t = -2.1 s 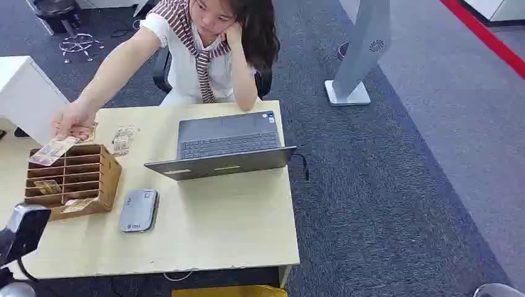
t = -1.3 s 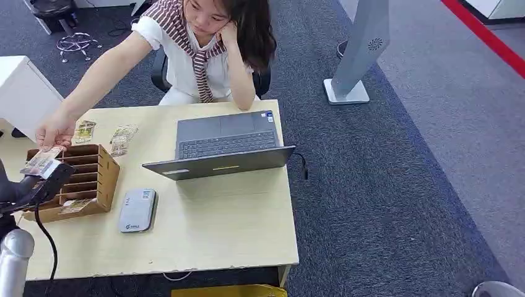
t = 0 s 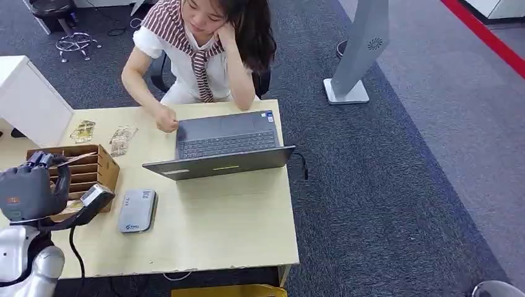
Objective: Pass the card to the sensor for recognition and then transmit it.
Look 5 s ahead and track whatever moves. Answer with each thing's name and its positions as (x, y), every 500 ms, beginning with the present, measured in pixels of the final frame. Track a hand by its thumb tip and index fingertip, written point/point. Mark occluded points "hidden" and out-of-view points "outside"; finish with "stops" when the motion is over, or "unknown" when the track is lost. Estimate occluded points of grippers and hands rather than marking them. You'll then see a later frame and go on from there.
pale picture card: (73, 159) (94, 171) (101, 179) (109, 187) (112, 194) (112, 198) (114, 200) (114, 202) (115, 202) (116, 202) (112, 190)
robot hand: (63, 165)/(61, 158) (100, 171)/(98, 163) (102, 180)/(99, 172) (104, 189)/(101, 180) (106, 197)/(103, 189) (107, 200)/(103, 192) (107, 204)/(105, 195) (107, 205)/(105, 196) (109, 205)/(107, 196) (111, 204)/(109, 195) (107, 192)/(105, 183)
human hand on the left: (175, 126)/(171, 130) (176, 132)/(172, 139) (178, 133)/(173, 140) (179, 134)/(174, 140) (179, 134)/(174, 140) (179, 134)/(174, 140) (179, 134)/(174, 140) (179, 134)/(174, 140) (179, 134)/(174, 140) (179, 134)/(174, 140) (157, 135)/(156, 144)

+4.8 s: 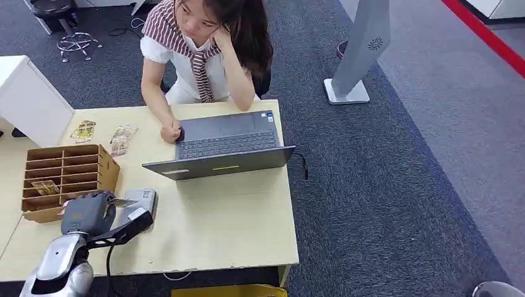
pale picture card: (117, 202) (103, 171) (77, 126) (94, 118) (144, 137) (159, 134) (155, 133) (160, 134) stops
robot hand: (112, 204)/(110, 195) (101, 174)/(98, 164) (75, 129)/(72, 120) (68, 121)/(57, 97) (77, 140)/(52, 93) (88, 219)/(71, 171) (82, 251)/(65, 203) (63, 249)/(36, 204) (58, 237)/(26, 194) (56, 223)/(21, 181) (74, 223)/(48, 180)
human hand on the left: (179, 134)/(174, 140) (125, 138)/(128, 151) (83, 114)/(87, 125) (96, 113)/(97, 122) (144, 134)/(140, 141) (153, 133)/(154, 141) (151, 133)/(152, 142) (157, 134)/(157, 143) stops

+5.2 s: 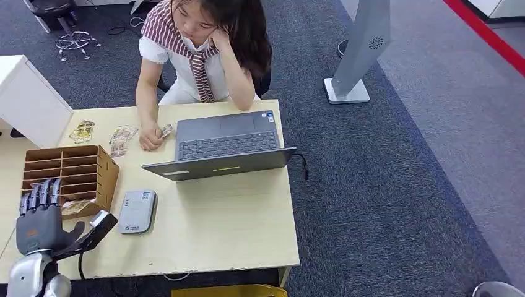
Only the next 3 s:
pale picture card: (162, 134) (162, 134) (162, 134) (157, 138) (154, 140) stops
yellowish picture card: (77, 206) (77, 206) (80, 209) (84, 210) (84, 208) (68, 145) (70, 129)
wooden slotted organizer: (70, 183) (70, 183) (68, 190) (61, 198) (62, 194) stops
gold picture card: (44, 189) (44, 189) (43, 195) (38, 204) hidden hidden hidden
robot hand: (81, 223)/(58, 179) (89, 219)/(74, 182) (81, 208)/(77, 199) (84, 208)/(80, 199) (76, 194)/(71, 185) (67, 148)/(64, 139) (71, 133)/(66, 118)
human hand on the left: (160, 135)/(159, 144) (160, 135)/(159, 144) (160, 135)/(159, 144) (155, 139)/(153, 147) (149, 139)/(144, 149) (85, 121)/(94, 148) (61, 122)/(70, 132)

